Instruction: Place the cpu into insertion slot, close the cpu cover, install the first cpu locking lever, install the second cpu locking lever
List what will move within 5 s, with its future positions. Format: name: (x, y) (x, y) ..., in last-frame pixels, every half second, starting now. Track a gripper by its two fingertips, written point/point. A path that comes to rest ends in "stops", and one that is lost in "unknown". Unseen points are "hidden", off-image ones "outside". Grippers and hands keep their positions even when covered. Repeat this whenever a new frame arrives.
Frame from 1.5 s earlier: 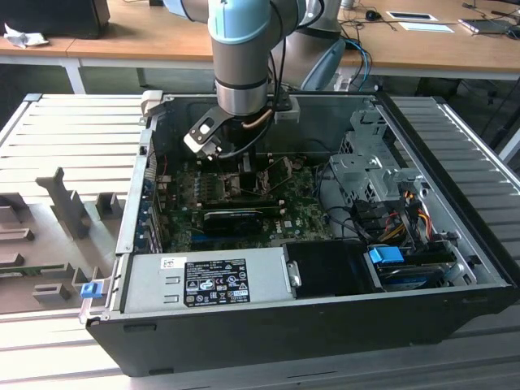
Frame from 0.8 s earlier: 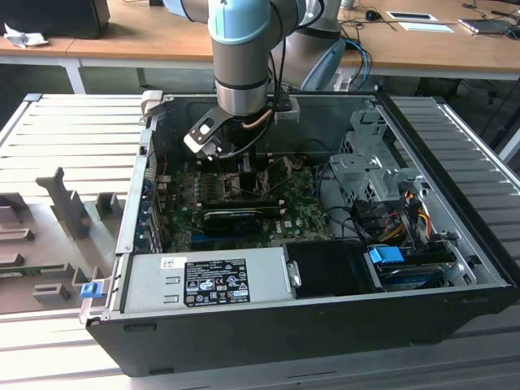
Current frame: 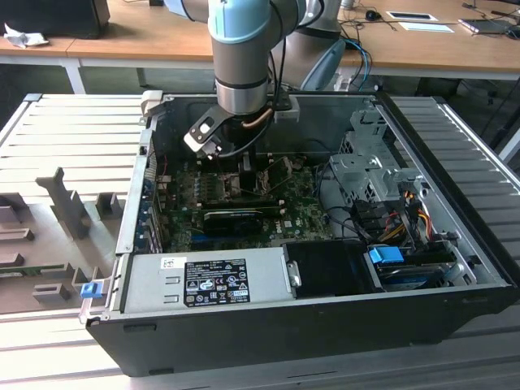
gripper: (251, 203)/(248, 184) (251, 201)/(248, 182) (250, 196)/(249, 187) (250, 190)/(249, 190) (250, 189)/(249, 189) (250, 188)/(249, 188) (254, 186)/(254, 186) (255, 177)/(255, 177) (255, 170)/(255, 169) stops

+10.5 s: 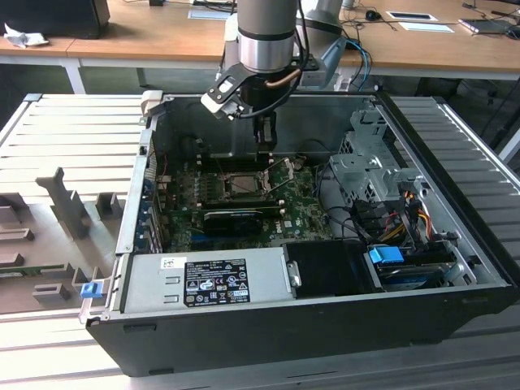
gripper: (266, 168)/(265, 168) (266, 168)/(266, 168) (267, 168)/(267, 168) (268, 168)/(268, 168) (271, 168)/(271, 167) (277, 167)/(277, 167) (281, 167)/(281, 167) (284, 167)/(284, 167) (286, 168)/(286, 167) (288, 169)/(288, 169) (297, 170)/(297, 170)

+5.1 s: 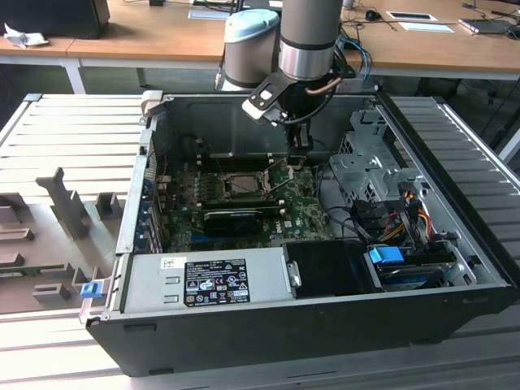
metal CPU socket cover: (278, 175) (278, 175) (278, 175) (278, 175) (275, 174) (272, 172) (270, 172) stops
gripper: (299, 170)/(299, 170) (307, 170)/(306, 169) (308, 172)/(308, 172) (303, 174)/(303, 174) (292, 175)/(292, 175) (290, 175)/(290, 175) (288, 176)/(288, 175) (286, 176)/(286, 176) stops

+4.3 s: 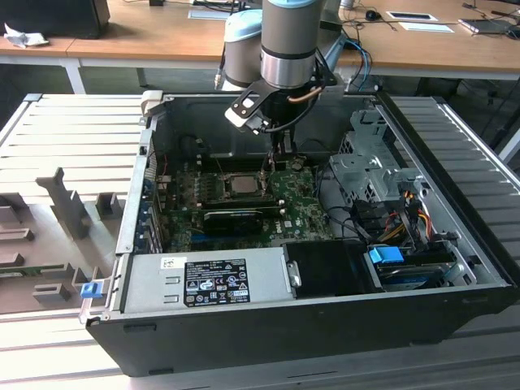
metal CPU socket cover: (267, 171) (267, 171) (266, 171) (265, 171) (264, 171) (262, 171) (253, 177) (245, 183) stops
gripper: (283, 176)/(283, 176) (282, 176)/(282, 176) (281, 176)/(281, 176) (279, 176)/(279, 176) (278, 176)/(277, 176) (276, 176)/(276, 176) (273, 177)/(273, 176) (270, 178)/(270, 177) (268, 182)/(268, 181) (265, 182)/(265, 182) (258, 185)/(258, 185)

